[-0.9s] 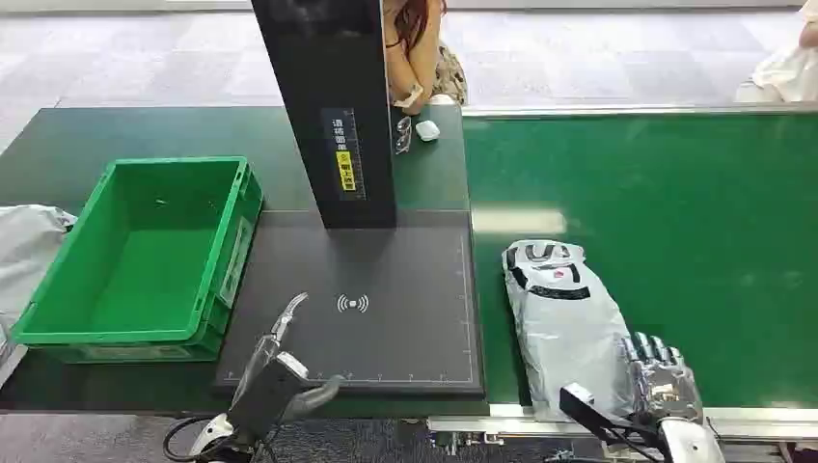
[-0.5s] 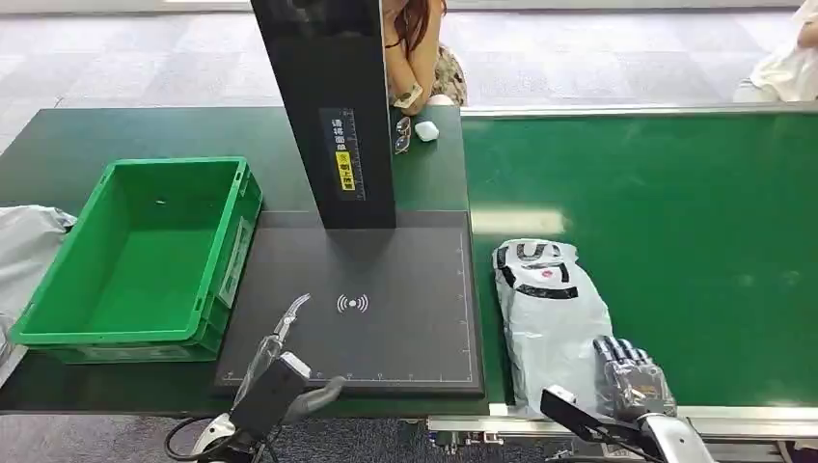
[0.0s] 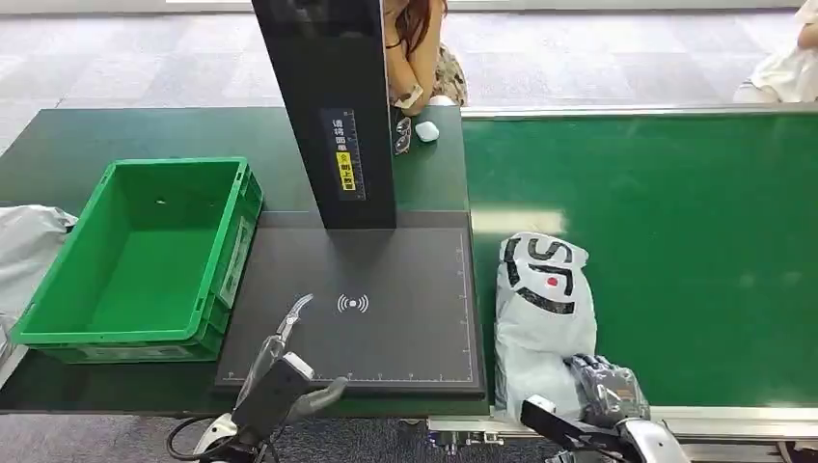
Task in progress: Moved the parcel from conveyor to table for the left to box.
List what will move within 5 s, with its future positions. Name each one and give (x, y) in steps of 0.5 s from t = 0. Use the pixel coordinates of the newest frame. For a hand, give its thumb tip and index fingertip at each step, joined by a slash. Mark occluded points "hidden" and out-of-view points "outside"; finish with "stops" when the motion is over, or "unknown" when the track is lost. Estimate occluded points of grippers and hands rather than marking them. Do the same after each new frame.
white plastic parcel with black logo: (543, 325) (542, 320) (601, 238) (524, 230) (448, 265) (373, 299) (326, 317) (324, 308) (322, 300) (317, 286) (308, 263)
left robot hand: (345, 380)/(312, 295) (346, 377)/(311, 294) (341, 373)/(303, 292) (331, 367)/(282, 288) (284, 348)/(211, 279) (238, 329)/(140, 271) (229, 319)/(137, 267) (276, 323)/(238, 270) (324, 326)/(339, 273) (345, 316)/(387, 268) (325, 286)/(353, 249)
right robot hand: (555, 376)/(567, 358) (552, 368)/(557, 354) (594, 313)/(613, 292) (518, 308)/(552, 284) (495, 307)/(534, 271) (471, 305)/(516, 257) (470, 304)/(519, 249) (501, 304)/(553, 248) (531, 304)/(587, 246) (554, 306)/(613, 248) (566, 311)/(628, 254)

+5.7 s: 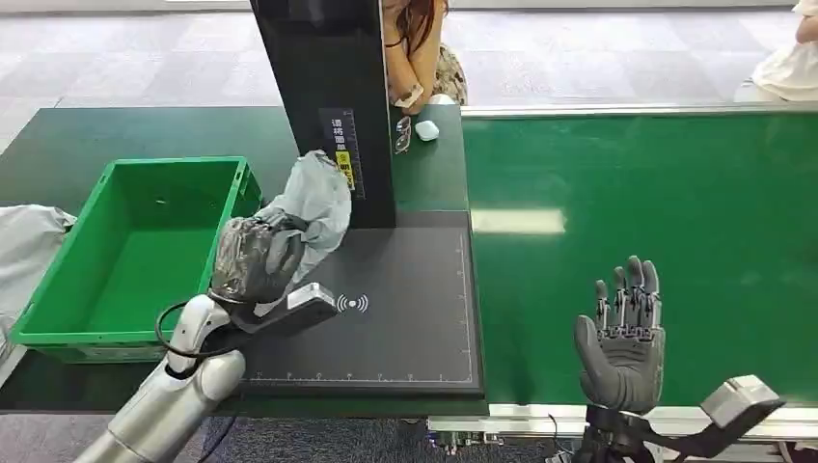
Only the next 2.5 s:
white plastic parcel with black logo: (295, 230) (226, 210) (157, 190) (102, 182) (104, 219) (105, 257)
left robot hand: (298, 243)/(307, 224) (236, 206)/(236, 188) (175, 170)/(166, 152) (134, 150)/(114, 127) (176, 199)/(134, 150) (219, 247)/(154, 173)
right robot hand: (582, 318)/(649, 262) (580, 321)/(647, 264) (578, 324)/(644, 266) (575, 326)/(640, 268) (567, 327)/(632, 270) (560, 327)/(624, 272)

